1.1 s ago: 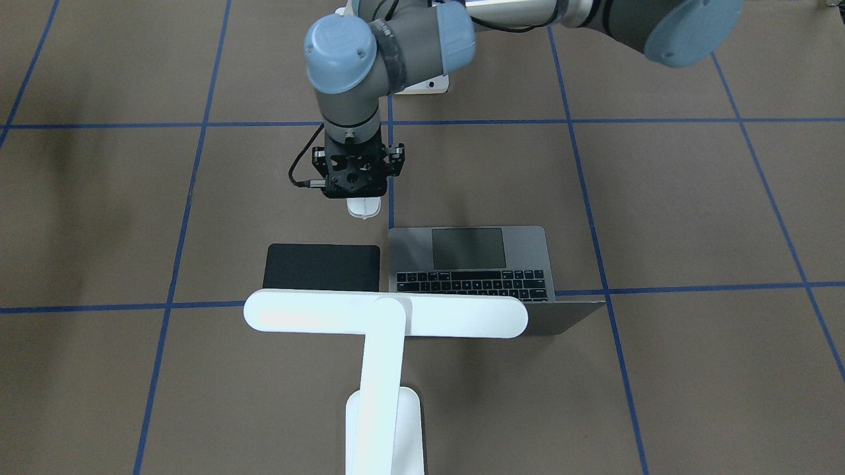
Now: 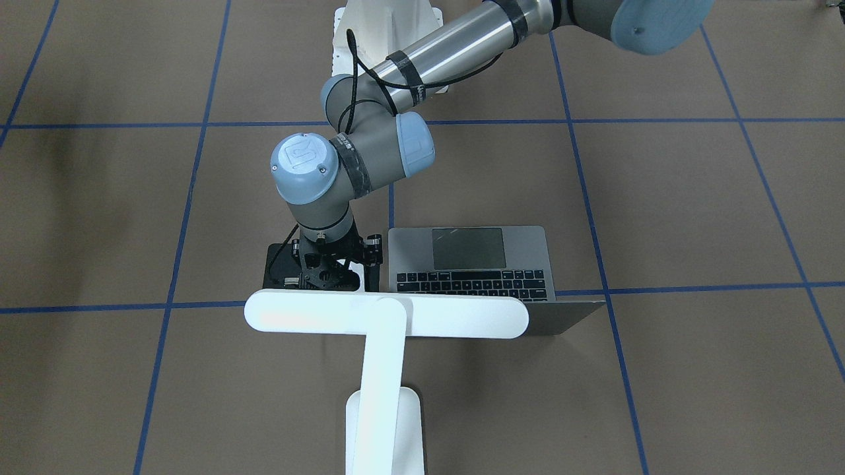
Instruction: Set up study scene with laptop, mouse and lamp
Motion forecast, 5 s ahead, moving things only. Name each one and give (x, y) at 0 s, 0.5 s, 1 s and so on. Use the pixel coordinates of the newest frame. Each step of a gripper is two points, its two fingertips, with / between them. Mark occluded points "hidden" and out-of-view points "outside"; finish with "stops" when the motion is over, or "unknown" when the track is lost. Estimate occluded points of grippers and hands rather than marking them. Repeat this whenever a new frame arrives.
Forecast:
robot's left gripper: (364, 270)/(331, 272) (362, 266)/(312, 266) (399, 239)/(348, 237) (525, 212)/(473, 201) (704, 213)/(646, 196) outside/(820, 159) outside outside outside stops

